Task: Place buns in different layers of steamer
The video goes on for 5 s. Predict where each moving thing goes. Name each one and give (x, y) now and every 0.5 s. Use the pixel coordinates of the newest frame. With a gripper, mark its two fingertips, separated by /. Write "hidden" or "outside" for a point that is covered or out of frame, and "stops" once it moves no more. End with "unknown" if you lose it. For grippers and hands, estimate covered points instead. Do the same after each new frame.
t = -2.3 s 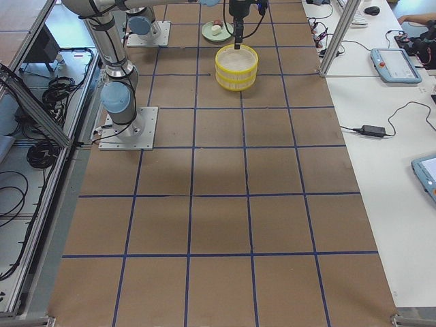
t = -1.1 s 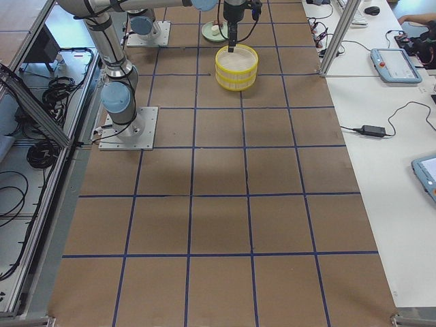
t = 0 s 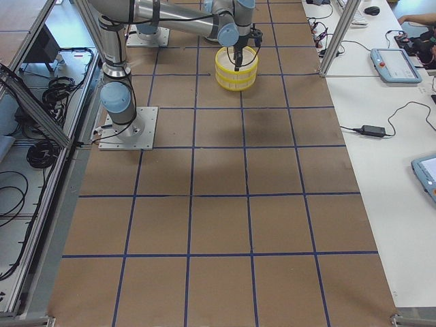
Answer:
yellow steamer layer: (236, 63) (236, 63) (237, 64) (239, 69) (241, 74) (242, 95) (242, 103) (242, 102) (243, 94) (246, 71) (241, 66)
robot's left gripper: (221, 25)/(221, 32) (217, 26)/(218, 34) (216, 27)/(217, 34) (220, 28)/(220, 29) (237, 12)/(237, 13) (243, 26)/(243, 26) (244, 55)/(245, 56) (240, 57)/(243, 62) (246, 28)/(248, 35) (227, 6)/(227, 14) (216, 11)/(216, 18)
robot's right gripper: (236, 60)/(236, 70) (238, 68)/(238, 78) (237, 74)/(237, 77) (235, 73)/(235, 74) (242, 86)/(242, 87) (247, 111)/(247, 112) (243, 117)/(243, 119) (243, 116)/(243, 117) (245, 108)/(245, 109) (245, 80)/(245, 81) (237, 70)/(237, 71)

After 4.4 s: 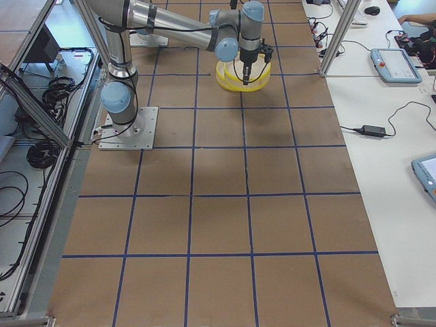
yellow steamer layer: (247, 72) (242, 67) (238, 63) stops
robot's left gripper: (230, 7)/(230, 15) (216, 10)/(216, 17) (216, 16)/(216, 24) (215, 23)/(216, 27) (221, 22)/(221, 22) (235, 14)/(235, 14) (244, 10)/(244, 11) (247, 14)/(248, 14) (248, 21)/(249, 22) (247, 34)/(248, 34) (243, 39)/(246, 41)
robot's right gripper: (246, 83)/(246, 84) (238, 70)/(238, 71) (233, 73)/(232, 73) (233, 73)/(233, 74) (233, 73)/(232, 74) (232, 75)/(232, 75) (233, 74)/(233, 75) (235, 72)/(233, 76) (246, 64)/(246, 76) (237, 37)/(238, 51) (231, 34)/(232, 48)

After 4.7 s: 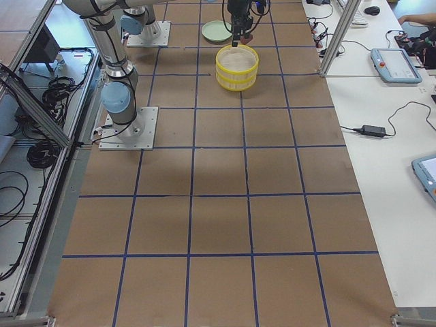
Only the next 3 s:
brown bun: (246, 38) (238, 46) (230, 54) (223, 61) stops
robot's left gripper: (245, 38)/(246, 38) (241, 37)/(247, 40) (241, 36)/(248, 40) (245, 15)/(249, 21) outside outside outside

